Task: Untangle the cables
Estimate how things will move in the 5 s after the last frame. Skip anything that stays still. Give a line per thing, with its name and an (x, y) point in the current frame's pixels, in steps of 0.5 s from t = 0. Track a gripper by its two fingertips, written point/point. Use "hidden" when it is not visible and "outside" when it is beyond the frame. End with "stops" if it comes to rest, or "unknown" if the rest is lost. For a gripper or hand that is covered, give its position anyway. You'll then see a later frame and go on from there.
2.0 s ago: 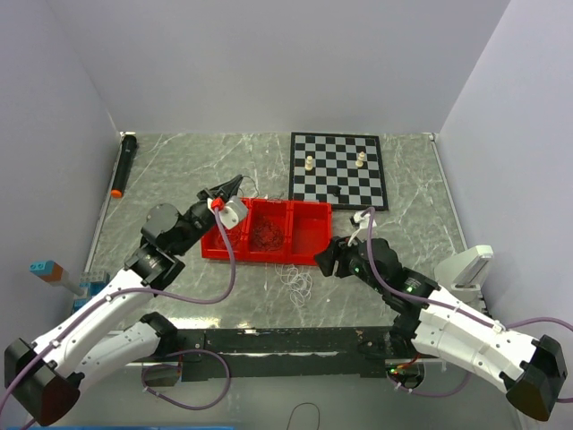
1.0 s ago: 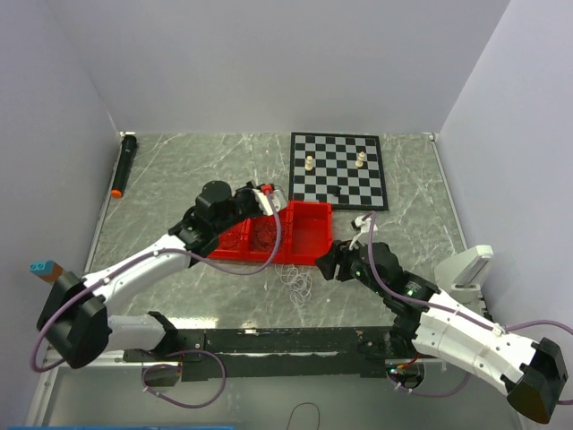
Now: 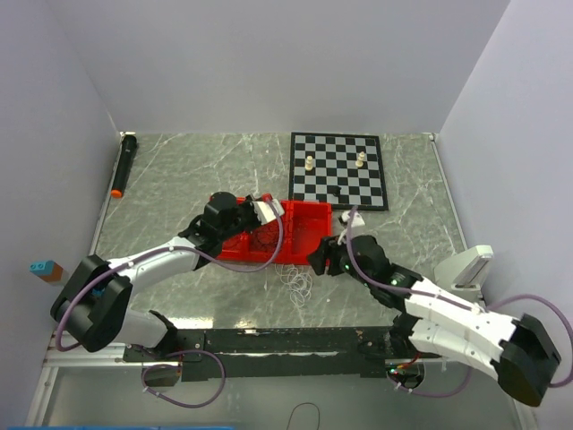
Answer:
robot's left gripper: (267, 207)/(267, 207) (267, 211)/(267, 211) (268, 216)/(270, 220) (272, 196)/(282, 218) (250, 201)/(263, 228) (252, 207)/(261, 236) (213, 164)/(237, 181) (211, 170)/(236, 183) (208, 162)/(233, 175) (207, 166)/(230, 177) (211, 159)/(232, 171)
robot's right gripper: (308, 256)/(324, 252) (295, 234)/(309, 233) (286, 223)/(293, 223) (281, 220)/(281, 220) (273, 215)/(273, 215) (291, 210)/(291, 210) (291, 213)/(291, 213) (268, 209)/(268, 209) (258, 212)/(274, 210) (270, 196)/(288, 195) (273, 227)/(273, 227)

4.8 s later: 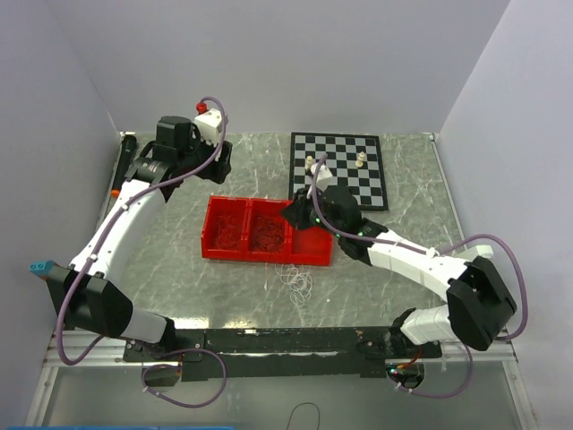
thin white cable: (295, 283) (295, 283) (295, 283) (295, 283) (295, 283) (295, 283) (301, 286) (320, 289) (325, 290) (324, 291) (317, 286)
thin white cable: (297, 284) (297, 284) (297, 284) (297, 284) (297, 284) (297, 284) (301, 285) (316, 287) (319, 287) (316, 287) (309, 284)
robot's left gripper: (208, 159)/(230, 170) (213, 160)/(234, 173) (213, 162)/(234, 176) (215, 167)/(236, 182) (214, 182)/(234, 198) (246, 201)/(253, 232) (276, 234)/(279, 262) (292, 256)/(292, 282) (303, 271)/(303, 281) (308, 270)/(308, 287) (298, 283)/(298, 283)
robot's right gripper: (281, 211)/(282, 211) (263, 219)/(263, 219) (259, 217)/(259, 217) (258, 213)/(267, 211) (299, 219)/(315, 216) (308, 281)/(320, 278) (314, 293)/(314, 293) (343, 287)/(343, 287) (347, 295)/(347, 295) stops

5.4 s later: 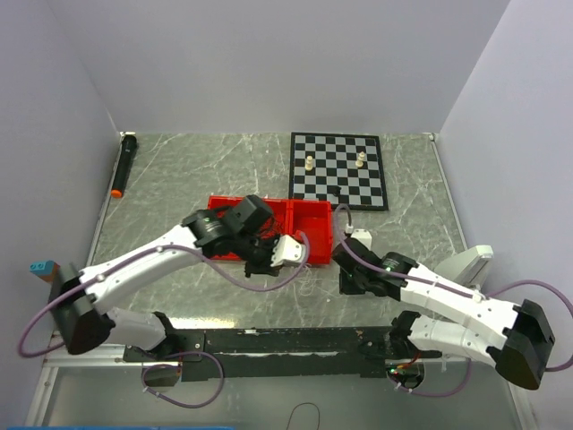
thin white cable: (310, 280) (321, 272) (333, 264) (344, 256) (416, 197) (349, 199) (335, 208) (316, 205) (304, 222) (310, 237) (308, 247)
thin white cable: (303, 279) hidden hidden hidden hidden hidden hidden hidden hidden (246, 239) (251, 238)
robot's left gripper: (277, 276)/(277, 276) (230, 268)/(230, 268) (193, 279)/(193, 279) (175, 285)/(175, 285) (164, 294)/(164, 294) (205, 256)/(205, 256) (212, 242)/(212, 242) (208, 236)/(208, 236) (208, 229)/(208, 229) (222, 205)/(222, 205) (234, 201)/(234, 201)
robot's right gripper: (343, 286)/(343, 286) (351, 282)/(351, 282) (373, 262)/(373, 262) (412, 244)/(412, 244) (436, 214)/(436, 214) (402, 183)/(402, 183) (348, 181)/(348, 181) (339, 180)/(339, 180) (322, 203)/(322, 203) (310, 211)/(331, 211) (287, 225)/(305, 213)

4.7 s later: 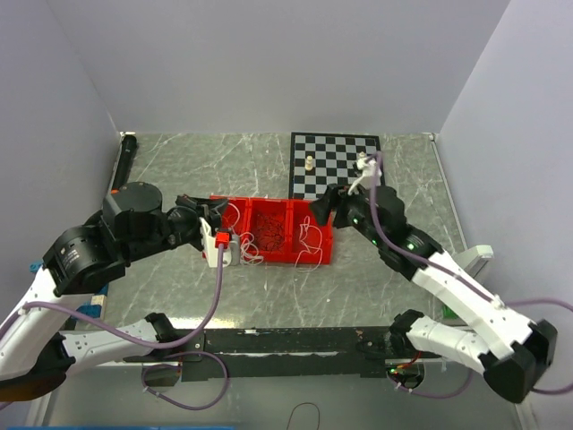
thin white cable: (245, 242) (256, 236) (233, 246) (242, 246) (237, 246) (238, 247) (242, 247) (233, 248) (239, 246) (242, 245) (244, 245)
robot's right gripper: (309, 204)/(331, 201) (277, 242)/(294, 227) (309, 269)/(328, 262) (316, 272)/(325, 270) (308, 262)/(315, 260) (302, 252)/(312, 250) (296, 251)/(306, 248) (304, 244)/(304, 244) (314, 211)/(314, 211) (309, 213)/(309, 213) (290, 219)/(311, 213)

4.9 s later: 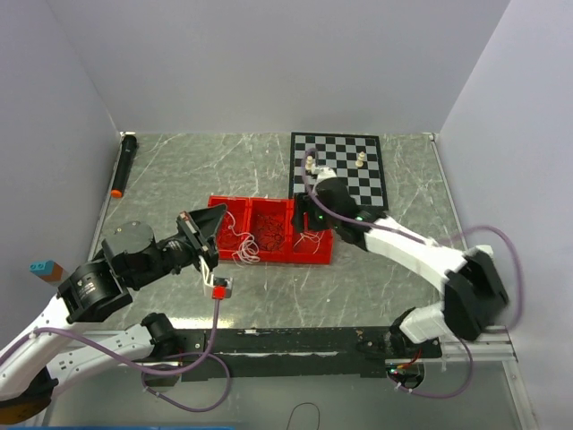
thin white cable: (244, 245) (246, 248) (257, 243) (295, 227) (309, 227) (306, 231) (304, 232) (304, 233) (305, 234) (306, 238) (308, 233)
robot's left gripper: (228, 208)/(228, 208) (234, 211)/(234, 211) (239, 212)/(239, 212) (236, 191)/(238, 219) (230, 188)/(240, 224) (232, 181)/(245, 214) (234, 179)/(246, 211) (233, 177)/(246, 209) (232, 175)/(244, 206) (232, 172)/(244, 204) (233, 172)/(248, 202)
robot's right gripper: (293, 221)/(313, 218) (266, 253)/(279, 232) (242, 232)/(244, 229) (298, 201)/(298, 201) (310, 208)/(310, 208) (304, 219)/(321, 218) (312, 216)/(321, 216) (296, 216)/(305, 216) (309, 218)/(309, 218) (312, 228)/(312, 228) (306, 204)/(323, 206)

